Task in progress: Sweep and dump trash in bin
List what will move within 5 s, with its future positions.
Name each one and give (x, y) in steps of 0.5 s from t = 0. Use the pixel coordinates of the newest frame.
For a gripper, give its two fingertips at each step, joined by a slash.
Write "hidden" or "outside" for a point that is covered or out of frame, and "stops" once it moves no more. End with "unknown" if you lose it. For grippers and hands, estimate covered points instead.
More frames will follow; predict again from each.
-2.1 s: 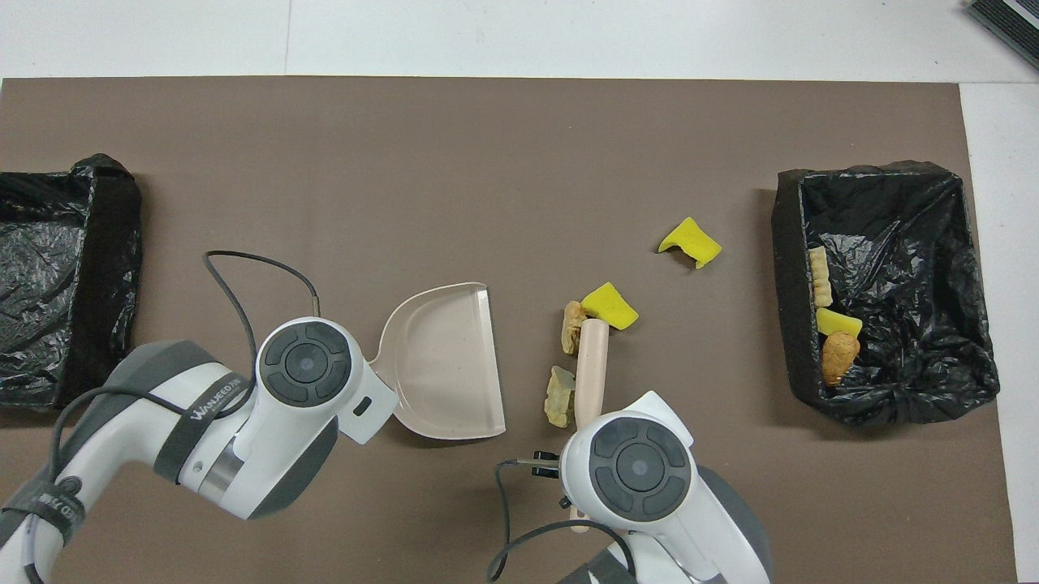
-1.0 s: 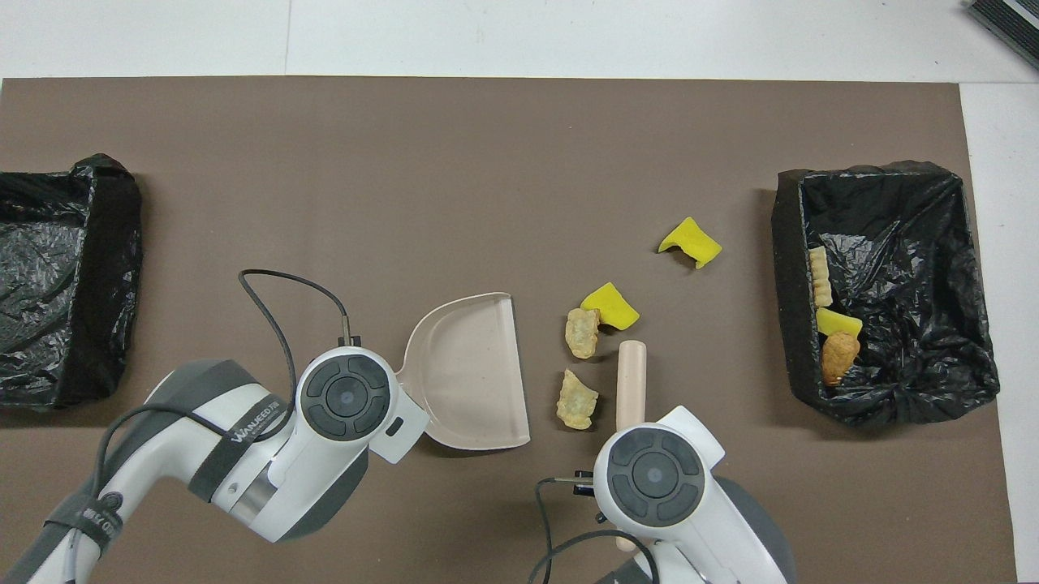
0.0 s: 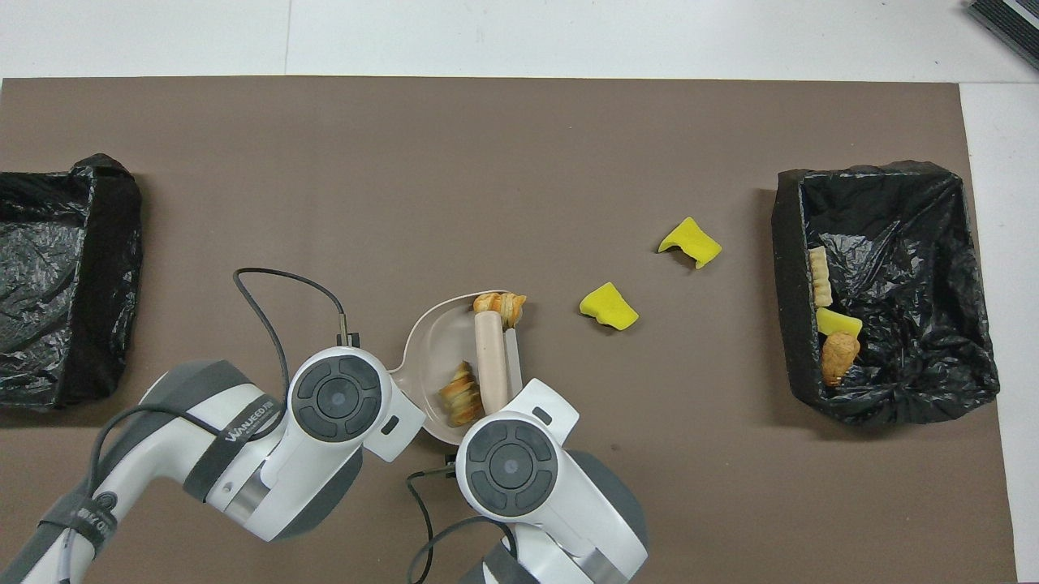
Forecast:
beige dustpan: (443, 370) (432, 355) (422, 338) (419, 315) (420, 299) (416, 331) (426, 352) (441, 358) (463, 367) stops
beige hand brush: (497, 414) (490, 401) (584, 337) (674, 271) (719, 261) (722, 277) (632, 312) (621, 337) (622, 354) (600, 367) (540, 390)
striped bread roll: (500, 307) (489, 292) (476, 278) (458, 255) (438, 245) (426, 279) (435, 301) (447, 306) (466, 317) (469, 317) (474, 310)
small croissant: (461, 393) (442, 383) (432, 367) (429, 348) (429, 333) (424, 362) (434, 383) (449, 390) (469, 398) stops
yellow-green sponge piece: (610, 305) (610, 305) (610, 305) (610, 305) (610, 305) (610, 305) (581, 322) (570, 339) (570, 344) (536, 359) (500, 391)
yellow sponge piece: (692, 242) (692, 242) (692, 242) hidden (692, 242) (696, 242) (597, 281) (583, 313) (592, 327) (569, 346) (510, 365)
robot's left gripper: (352, 392)/(351, 371) (330, 366)/(328, 346) (328, 359)/(326, 339) (327, 343)/(324, 324) (324, 332)/(321, 312) (322, 363)/(318, 343) (337, 389)/(333, 368) (349, 394)/(344, 373) (372, 407)/(367, 386) (374, 408)/(368, 387) (380, 397)/(375, 377)
robot's right gripper: (509, 457)/(491, 459) (510, 433)/(492, 434) (594, 379)/(576, 381) (690, 303)/(673, 306) (745, 291)/(727, 294) (737, 304)/(720, 307) (629, 350)/(612, 352) (635, 377)/(617, 379) (640, 389)/(623, 391) (615, 400)/(598, 401) (555, 429)/(538, 431)

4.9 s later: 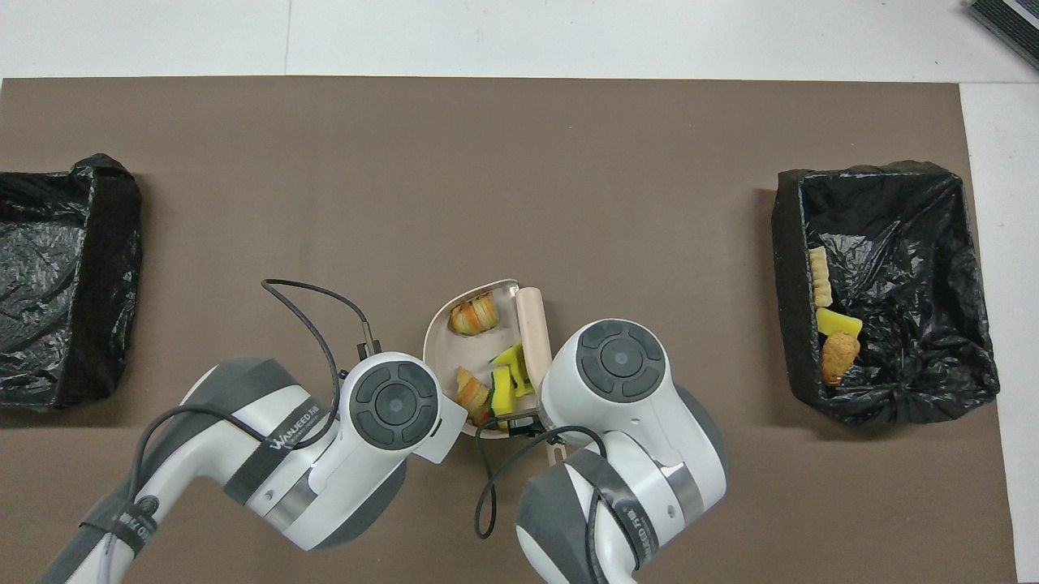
beige dustpan: (464, 365) (453, 349) (445, 342) (441, 339) (440, 339) (438, 339) (434, 336) (430, 331) (376, 286) (279, 266) (103, 267)
beige hand brush: (544, 389) (526, 393) (538, 400) (549, 402) (554, 393) (554, 382) (562, 372) (562, 376) (486, 452) (447, 487) (458, 491)
striped bread roll: (474, 313) (472, 295) (465, 290) (459, 287) (457, 287) (455, 286) (452, 283) (448, 279) (400, 236) (304, 216) (141, 213)
small croissant: (472, 394) (466, 377) (454, 365) (447, 360) (446, 360) (444, 360) (438, 356) (433, 350) (379, 309) (281, 290) (104, 286)
yellow-green sponge piece: (502, 393) (495, 383) (481, 381) (475, 380) (475, 380) (471, 381) (465, 379) (459, 374) (401, 328) (300, 316) (114, 318)
yellow sponge piece: (513, 367) (495, 359) (504, 370) (513, 373) (514, 371) (509, 370) (502, 368) (496, 362) (442, 307) (334, 282) (151, 281)
robot's left gripper: (377, 403)/(372, 382) (373, 379)/(369, 359) (359, 369)/(356, 349) (357, 367)/(353, 347) (356, 367)/(352, 348) (350, 365)/(347, 345) (342, 359)/(339, 340) (317, 341)/(313, 322) (233, 309)/(230, 287) (134, 304)/(133, 282) outside
robot's right gripper: (562, 426)/(545, 428) (540, 432)/(523, 434) (546, 438)/(529, 441) (573, 443)/(556, 447) (580, 436)/(562, 440) (578, 426)/(559, 430) (594, 417)/(575, 419) (536, 465)/(517, 465) (458, 536)/(440, 536) (456, 546)/(438, 546) (467, 543)/(450, 544)

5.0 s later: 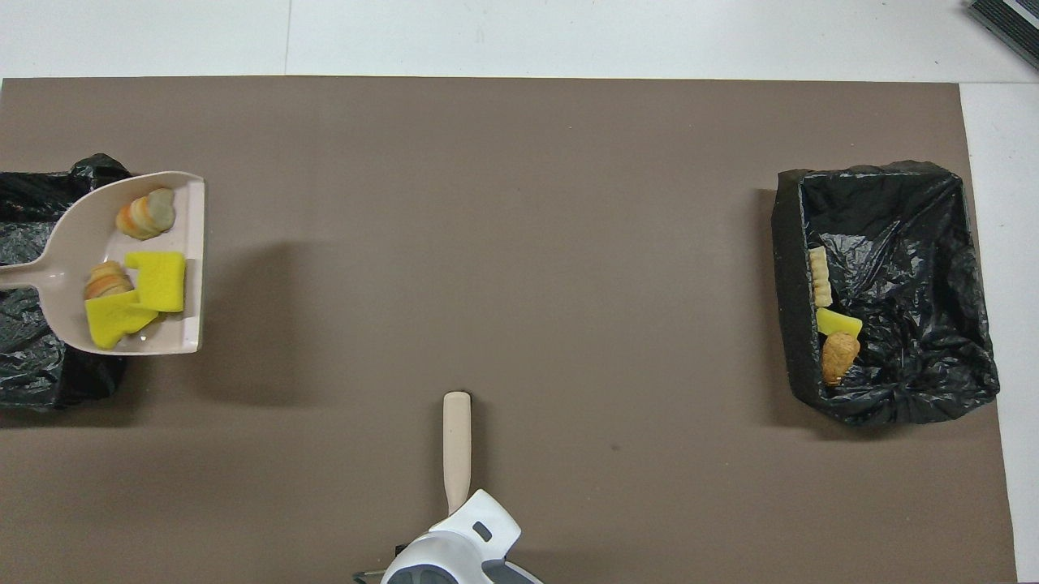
beige dustpan: (107, 266) (6, 282) hidden hidden hidden (3, 255) (112, 245) (206, 226) (294, 223) (459, 233) (475, 237)
striped bread roll: (146, 213) (35, 224) (13, 208) (22, 206) (25, 204) hidden (24, 203) hidden hidden (24, 203) (24, 203)
small croissant: (109, 286) (3, 300) hidden (8, 256) (4, 271) hidden (3, 274) hidden hidden (3, 274) (3, 274)
yellow-green sponge piece: (119, 318) (11, 320) (9, 304) (30, 299) (37, 300) hidden (37, 300) stops
yellow sponge piece: (156, 281) (43, 292) (31, 264) (46, 245) (52, 243) hidden hidden hidden hidden (52, 243) (52, 243)
robot's left gripper: outside outside outside outside outside outside outside (145, 282)/(131, 260) (336, 289)/(317, 279) (464, 308)/(444, 305) (436, 263)/(373, 265)
robot's right gripper: (467, 543)/(449, 544) (475, 539)/(451, 540) (487, 491)/(429, 487) (559, 370)/(492, 356) (756, 265)/(675, 251) (942, 267)/(843, 257) (978, 261)/(875, 257) (972, 256)/(870, 252) (989, 256)/(887, 249) stops

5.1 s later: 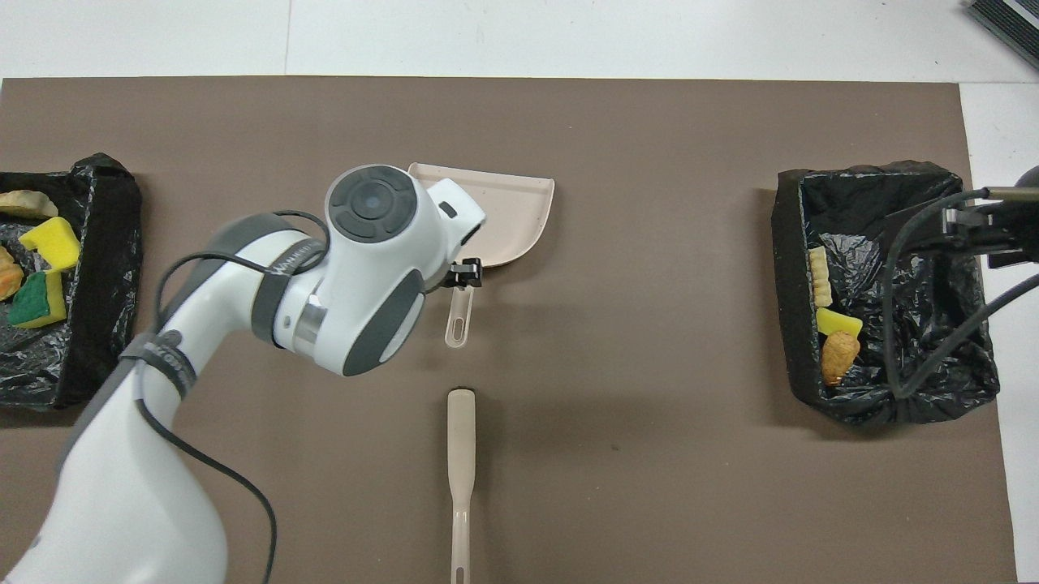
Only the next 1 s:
robot's left gripper: (424, 255)/(360, 258) (251, 220)/(178, 218) (166, 256)/(81, 248)

